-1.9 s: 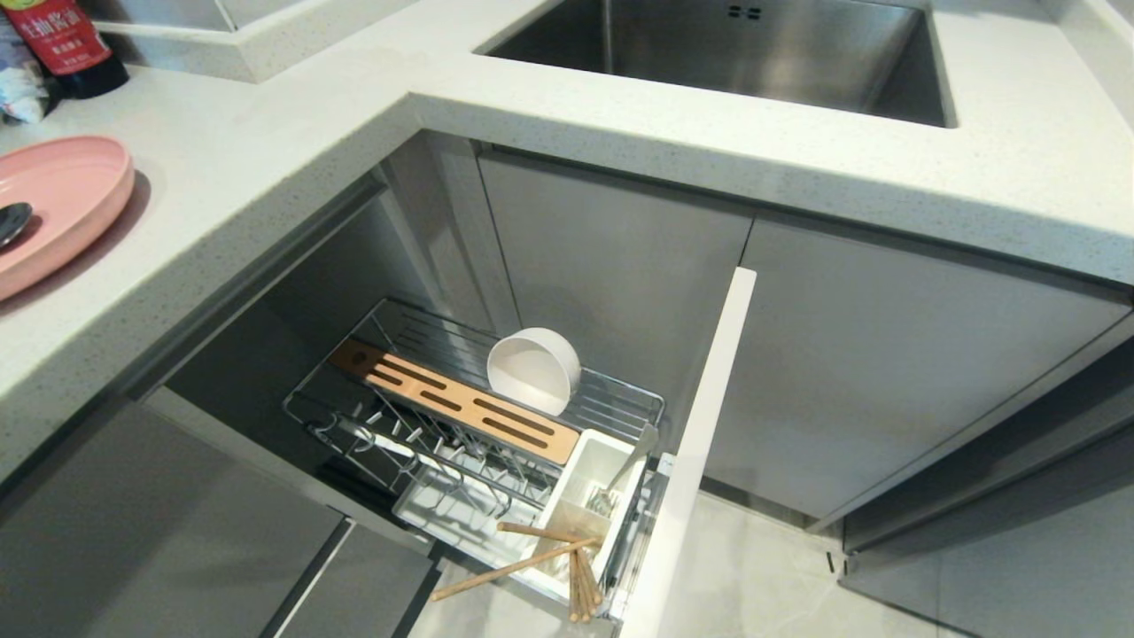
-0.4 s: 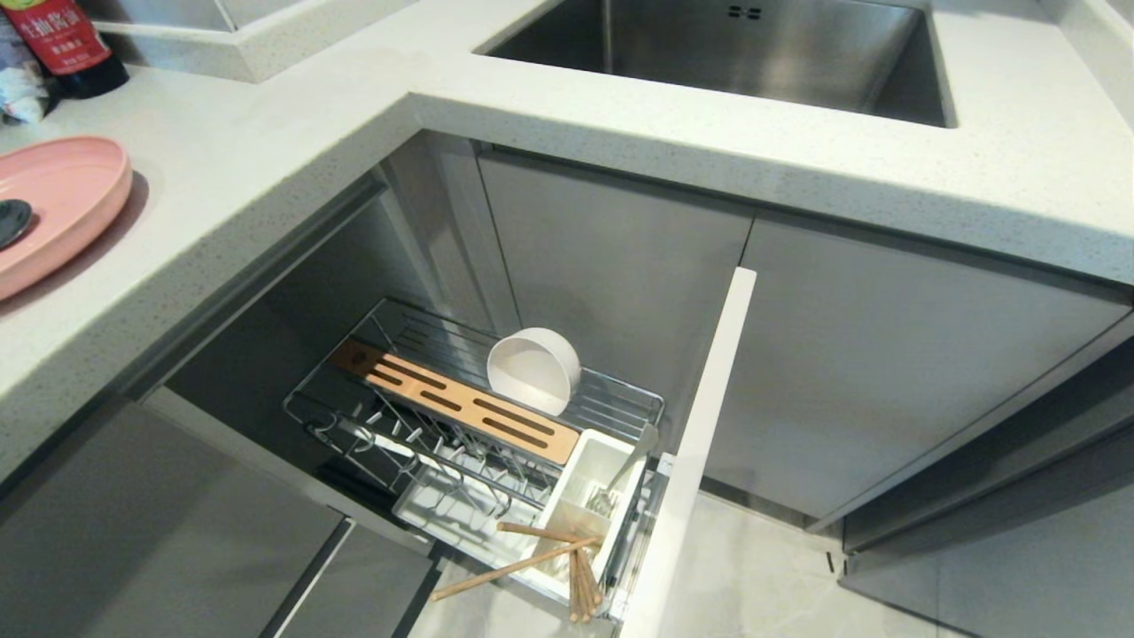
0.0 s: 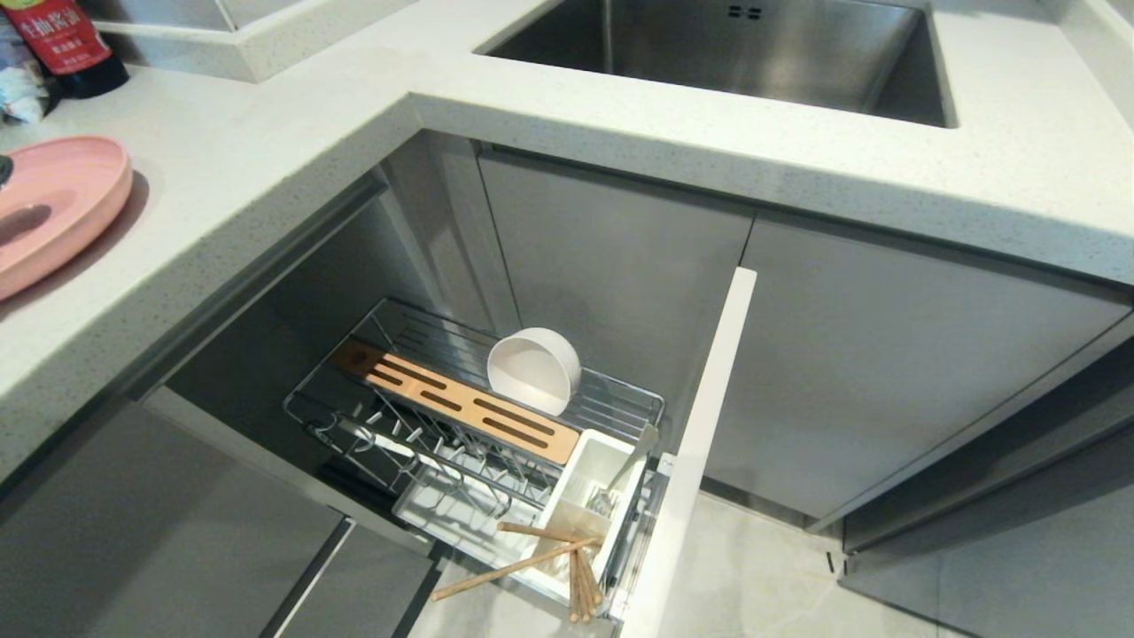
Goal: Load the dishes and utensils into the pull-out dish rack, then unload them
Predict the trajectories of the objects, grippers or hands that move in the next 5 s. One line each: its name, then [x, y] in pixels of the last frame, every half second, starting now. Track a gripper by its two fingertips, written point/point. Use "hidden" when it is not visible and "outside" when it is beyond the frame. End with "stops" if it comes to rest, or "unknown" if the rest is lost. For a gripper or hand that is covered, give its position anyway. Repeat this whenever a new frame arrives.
metal spoon: [2, 172] [14, 36] [110, 51] [274, 244] [424, 376] [498, 435] [534, 465] [546, 472] [557, 477] [564, 469] [571, 467]
robot's left gripper: outside outside [95, 60]/[94, 54] [334, 237]/[335, 234] [469, 382]/[472, 381] [532, 442]/[535, 441] [563, 488]/[567, 487] [576, 505]/[579, 504] [586, 504]/[589, 503] stops

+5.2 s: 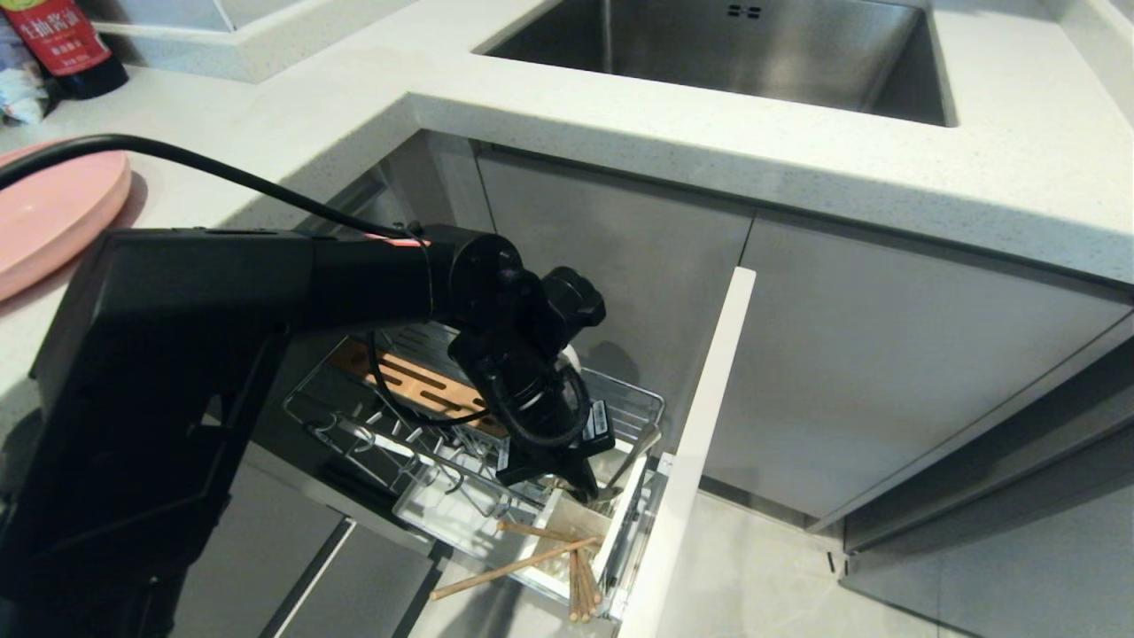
robot's left gripper: [591, 500]/[594, 499] [591, 499]/[594, 498] [567, 503]/[615, 488] [546, 492]/[624, 466] [530, 433]/[572, 417] [476, 334]/[478, 333] [196, 118]/[198, 115] outside outside outside/[87, 154] outside/[124, 171]

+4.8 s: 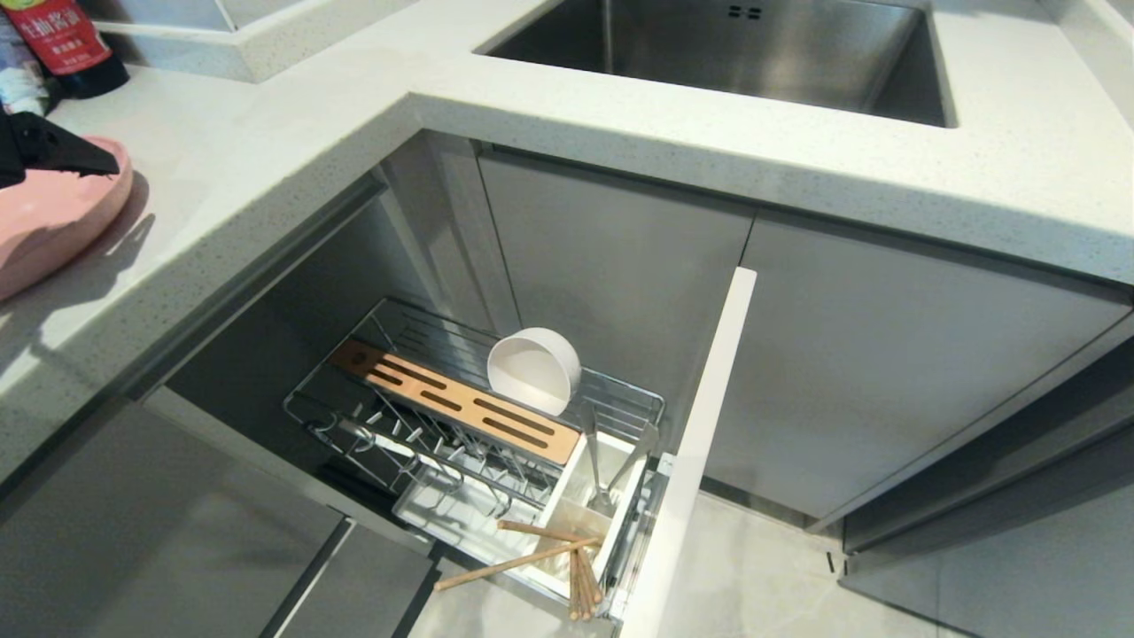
pink plate: [39, 213] [39, 213] [33, 213] [26, 213] [18, 208] hidden hidden [18, 97] [88, 78] [217, 83] [300, 174]
robot's left gripper: outside/[110, 169] outside/[142, 178] [11, 215]/[162, 191] [41, 214]/[133, 200] [76, 205]/[81, 204] outside outside outside outside outside outside

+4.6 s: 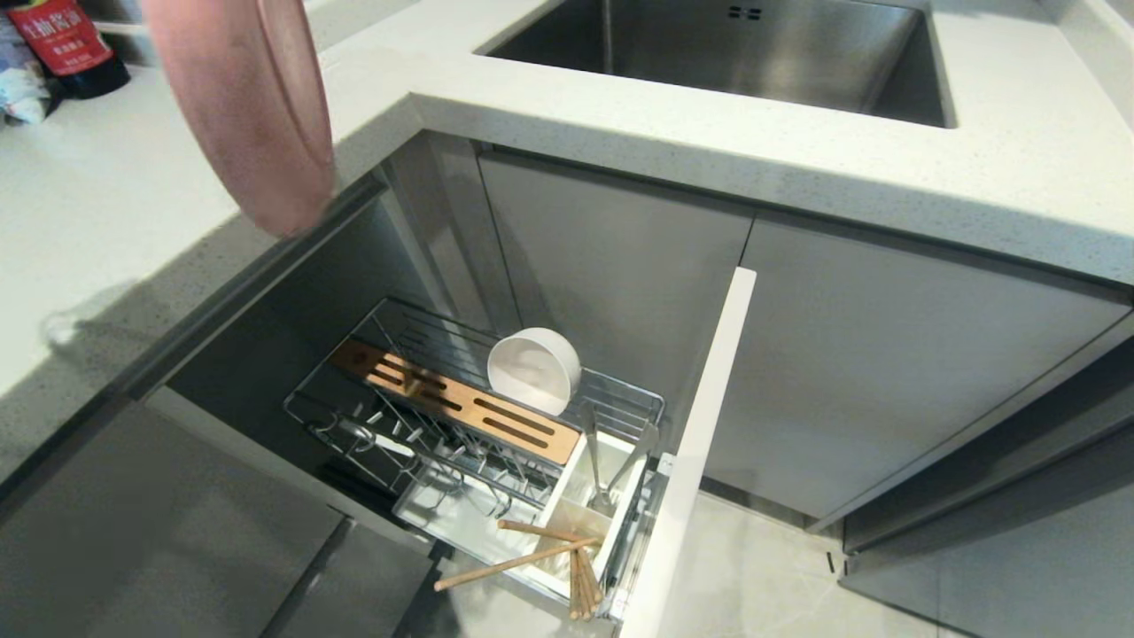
pink plate: [244, 85] [314, 196] [384, 308] [442, 399] [457, 411] [465, 387] [471, 390] [473, 395] [470, 400] [471, 410] [468, 414]
robot's left gripper: outside [355, 26]/[356, 23] [424, 201]/[425, 199] [438, 287]/[439, 285] [440, 311]/[441, 309] [438, 291]/[439, 289] [442, 298]/[442, 297] [439, 310]/[440, 309] [439, 322]/[439, 321] [441, 348]/[441, 346] [446, 359]/[447, 357]

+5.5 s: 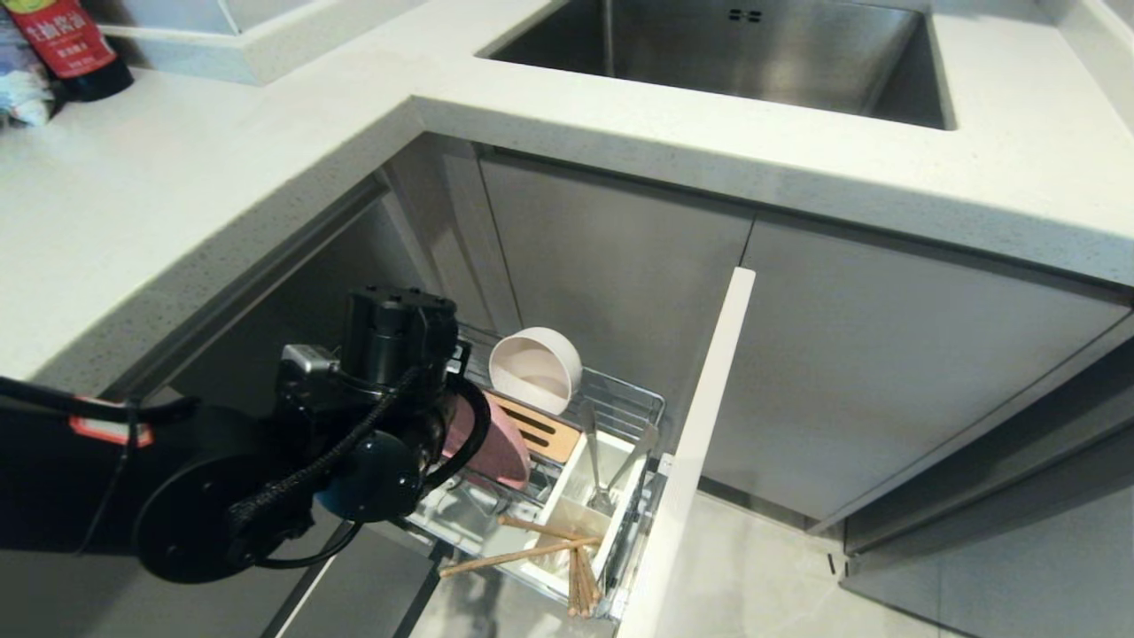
robot's left gripper: [445, 379]/[452, 360] [438, 399]/[460, 336] [427, 413]/[461, 332] [393, 415]/[440, 326] [364, 271]/[366, 267] [178, 46]/[180, 44] outside outside outside outside outside

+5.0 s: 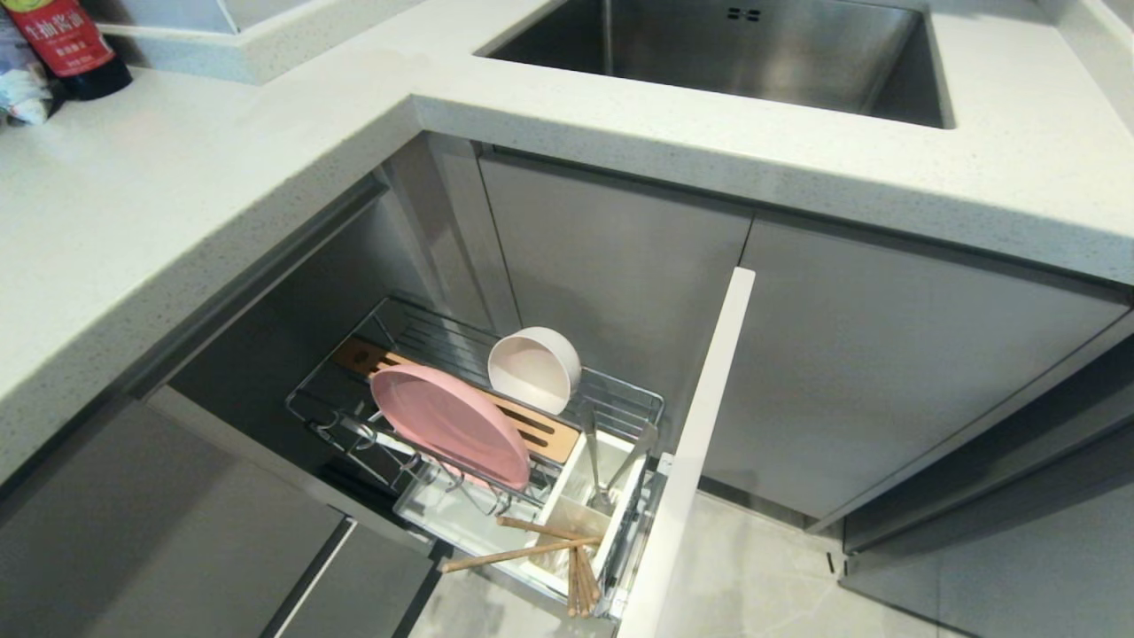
robot's left gripper: outside outside outside outside outside [253, 164]/[254, 162] [461, 354]/[464, 353] [436, 405]/[508, 386] [427, 410]/[517, 370] [424, 419]/[515, 376] [437, 416]/[506, 383]

